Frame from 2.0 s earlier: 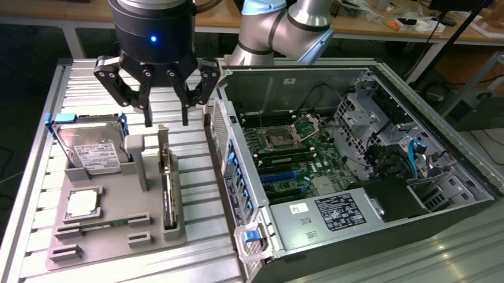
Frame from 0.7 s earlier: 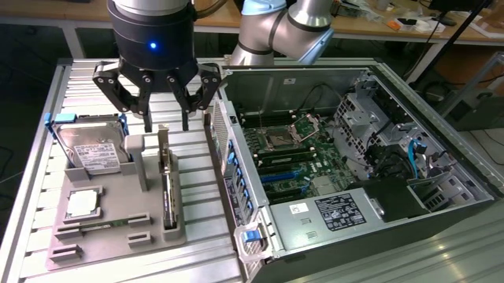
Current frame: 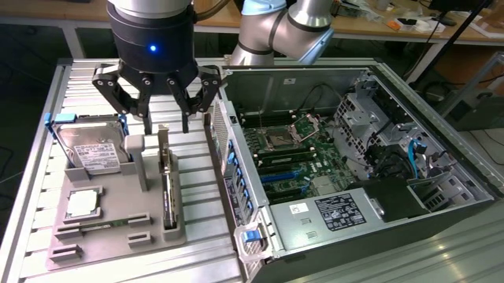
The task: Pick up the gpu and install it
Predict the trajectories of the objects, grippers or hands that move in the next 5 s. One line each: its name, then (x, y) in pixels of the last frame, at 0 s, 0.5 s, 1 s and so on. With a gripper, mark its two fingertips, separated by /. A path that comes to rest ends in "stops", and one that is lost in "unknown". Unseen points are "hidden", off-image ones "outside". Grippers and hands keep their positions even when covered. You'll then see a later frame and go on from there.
gripper: (184, 128)/(151, 130) (184, 129)/(151, 131) (184, 131)/(151, 133) (184, 133)/(151, 134) (184, 134)/(151, 136) (184, 135)/(151, 137) (184, 137)/(151, 139) (184, 138)/(151, 140) (184, 140)/(151, 142) (184, 143)/(151, 145) (184, 146)/(150, 149)

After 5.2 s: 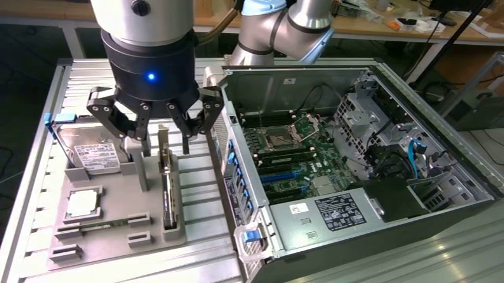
gripper: (184, 148)/(150, 150) (184, 153)/(150, 155) (184, 154)/(150, 156) (184, 155)/(150, 158) (184, 157)/(150, 160) (184, 159)/(150, 161) (184, 160)/(150, 162) (184, 160)/(149, 163) (183, 162)/(149, 164) stops

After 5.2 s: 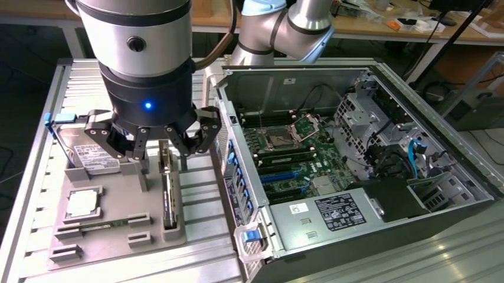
gripper: (183, 166)/(149, 168) (183, 168)/(149, 171) (183, 171)/(150, 174) (183, 174)/(150, 177) (183, 176)/(151, 179) (183, 178)/(151, 181) (183, 179)/(151, 182) (183, 181)/(152, 184) (183, 182)/(152, 185) stops

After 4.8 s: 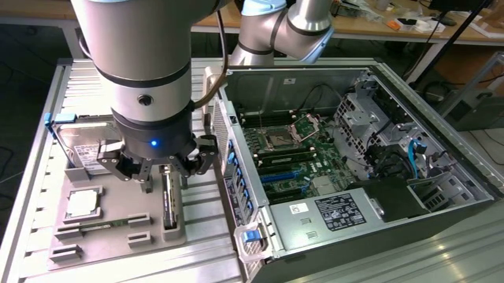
gripper: (183, 184)/(153, 187) (184, 185)/(153, 188) (184, 186)/(153, 190) (184, 188)/(153, 191) (184, 189)/(154, 192) (184, 190)/(154, 193) (184, 191)/(154, 194) (184, 192)/(154, 195) stops

